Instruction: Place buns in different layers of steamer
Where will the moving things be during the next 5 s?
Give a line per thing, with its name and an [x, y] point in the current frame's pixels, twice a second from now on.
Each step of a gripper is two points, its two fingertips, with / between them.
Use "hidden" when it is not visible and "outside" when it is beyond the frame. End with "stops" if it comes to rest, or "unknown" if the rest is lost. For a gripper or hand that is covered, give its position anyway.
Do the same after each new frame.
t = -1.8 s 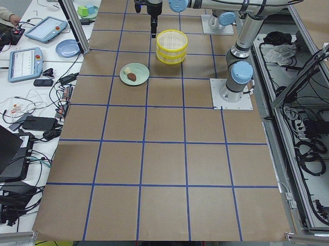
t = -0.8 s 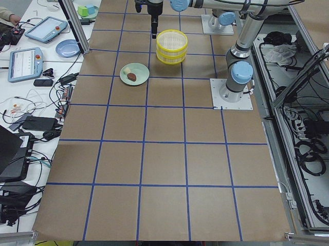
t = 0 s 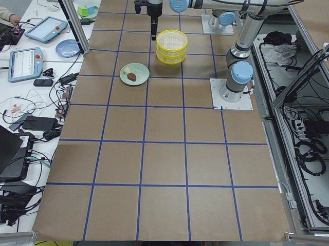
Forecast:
white bun: [126, 71] [126, 71] [126, 71] [126, 71] [126, 71] [126, 71] [126, 70] [126, 70] [123, 65] [128, 59] [138, 51]
yellow upper steamer layer: [172, 43] [172, 43] [172, 43] [172, 43] [172, 43] [171, 43] [171, 43] [170, 42] [159, 28] [155, 16] [157, 7]
yellow lower steamer layer: [171, 52] [171, 52] [171, 52] [171, 52] [171, 52] [171, 52] [170, 52] [169, 52] [165, 49] stops
robot's left gripper: [154, 41]/[154, 32] [145, 46]/[145, 37] [129, 55]/[131, 46] [120, 62]/[125, 54] [118, 67]/[125, 59] [123, 71]/[130, 63] [125, 74]/[131, 67] [125, 71]/[127, 69] [121, 66]/[122, 65] [127, 59]/[128, 58] [139, 52]/[139, 51]
robot's right gripper: outside outside outside outside [161, 15]/[162, 8] [168, 31]/[168, 23] [169, 36]/[169, 29] [168, 34]/[168, 33] [161, 21]/[161, 20] [155, 5]/[155, 5] [157, 1]/[157, 0]

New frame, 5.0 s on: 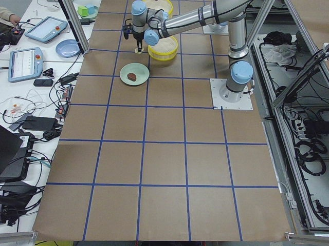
white bun: [139, 51] [151, 46] [159, 44] [162, 46] [162, 46] [162, 47] hidden hidden hidden hidden hidden
yellow upper steamer layer: [157, 7] [159, 5] [158, 5] [158, 5] hidden hidden hidden hidden [163, 39] stops
robot's left gripper: [140, 52]/[139, 51] [152, 46]/[152, 45] [160, 44]/[159, 42] [164, 46]/[160, 39] [165, 43]/[161, 35] [159, 45]/[155, 36] [141, 61]/[141, 51] [132, 71]/[136, 62] [129, 76]/[134, 68] [130, 79]/[136, 71] [127, 79]/[133, 71]
robot's right gripper: [157, 1]/outside outside outside outside outside outside [162, 13]/[162, 12] [164, 28]/[164, 27] stops

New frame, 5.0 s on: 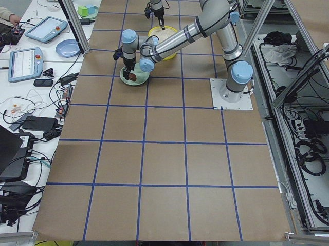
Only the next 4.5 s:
brown bun: [132, 77] [131, 75] [131, 73] [134, 66] [141, 54] [147, 41] [153, 34] [157, 33] stops
robot's left gripper: [127, 80]/[133, 71] [129, 80]/[132, 75] [129, 76]/[130, 75] [130, 70]/[131, 69] [134, 61]/[135, 60] [143, 42]/[143, 41] [156, 33]/[155, 32] [162, 33]/[158, 25] [154, 39]/[151, 29] [143, 50]/[144, 40]
robot's right gripper: [164, 30]/[164, 30] [164, 31]/[164, 29] [164, 30]/[164, 30] [164, 32]/[164, 29] [157, 24]/[158, 17] outside outside outside outside outside

